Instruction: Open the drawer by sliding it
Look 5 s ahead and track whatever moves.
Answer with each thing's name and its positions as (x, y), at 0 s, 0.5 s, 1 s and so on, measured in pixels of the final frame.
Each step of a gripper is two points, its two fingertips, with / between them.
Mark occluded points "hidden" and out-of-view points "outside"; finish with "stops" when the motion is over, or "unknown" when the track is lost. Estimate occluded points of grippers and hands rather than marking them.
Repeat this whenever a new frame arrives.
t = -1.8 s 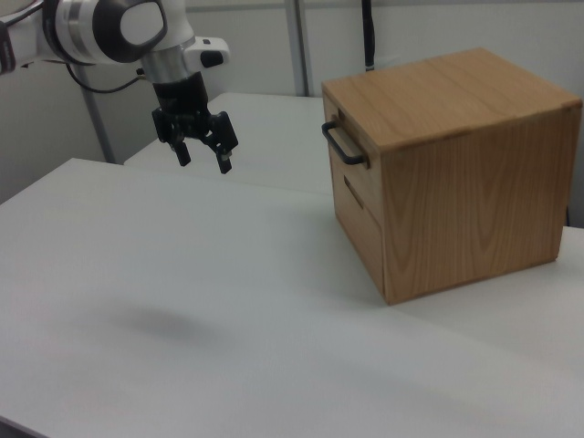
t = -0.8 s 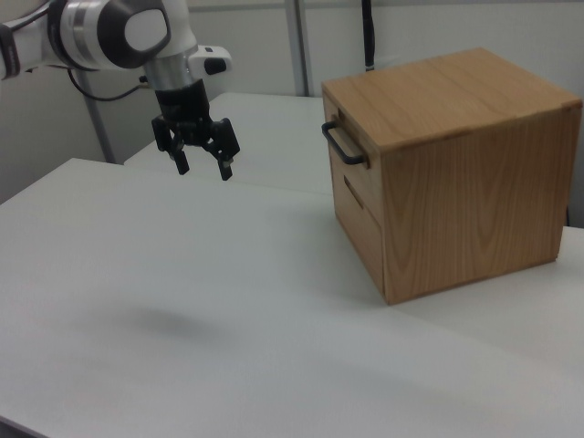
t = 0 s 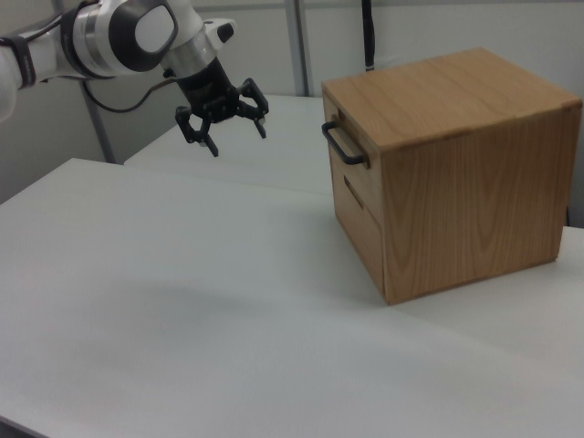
gripper: (264, 137)/(220, 154) (295, 123)/(260, 154) (307, 118)/(280, 151) (318, 116)/(299, 143) (325, 119)/(310, 141) (341, 132)/(327, 152) (340, 132)/(332, 145) (338, 134)/(332, 146) (346, 140)/(339, 152) (347, 144)/(343, 153) (336, 142)/(332, 150)

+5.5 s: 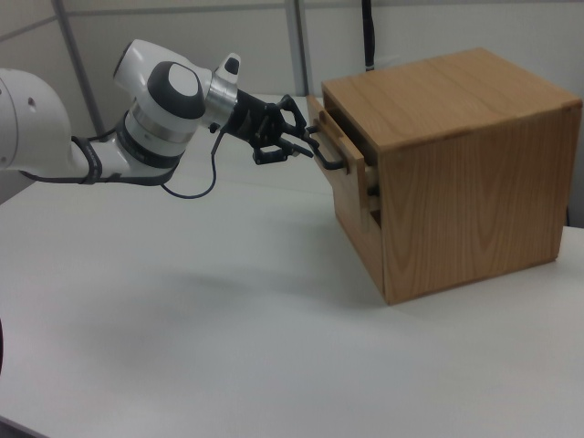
wooden drawer with black handle: (388, 152) (389, 152) (390, 152) (391, 151) (390, 152) (383, 154) (376, 155) (356, 158) (332, 162) (314, 165) (310, 166)
gripper: (318, 146)/(313, 154) (311, 148)/(306, 157) (314, 150)/(303, 170) (317, 147)/(304, 167) (327, 142)/(315, 162) (332, 153)/(327, 162) (326, 154)/(322, 161) (296, 160)/(292, 166) (265, 162)/(261, 168) (246, 160)/(239, 169) (226, 143)/(202, 164)

